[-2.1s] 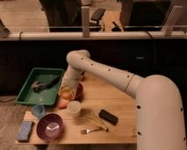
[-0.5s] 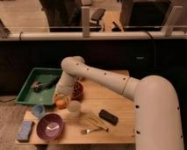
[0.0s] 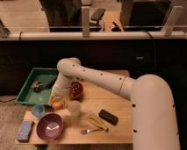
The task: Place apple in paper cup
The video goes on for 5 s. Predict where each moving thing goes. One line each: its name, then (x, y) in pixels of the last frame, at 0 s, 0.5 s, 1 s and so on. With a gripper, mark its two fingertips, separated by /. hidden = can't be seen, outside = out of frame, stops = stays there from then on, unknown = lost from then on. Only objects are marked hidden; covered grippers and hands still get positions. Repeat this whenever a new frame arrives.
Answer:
red-yellow apple: (58, 104) (55, 107) (58, 108) (70, 109) (77, 108) (77, 103) (77, 98) (74, 97) (73, 97) (73, 102) (74, 110)
robot's right gripper: (55, 107)/(52, 106) (52, 109)/(50, 109) (54, 111)/(52, 110) (66, 112)/(64, 111) (74, 110)/(72, 109) (76, 105)/(74, 104) (74, 100)/(72, 99) (73, 99)/(68, 97) (79, 102)/(62, 95) (81, 103)/(61, 94) (82, 103)/(61, 94)

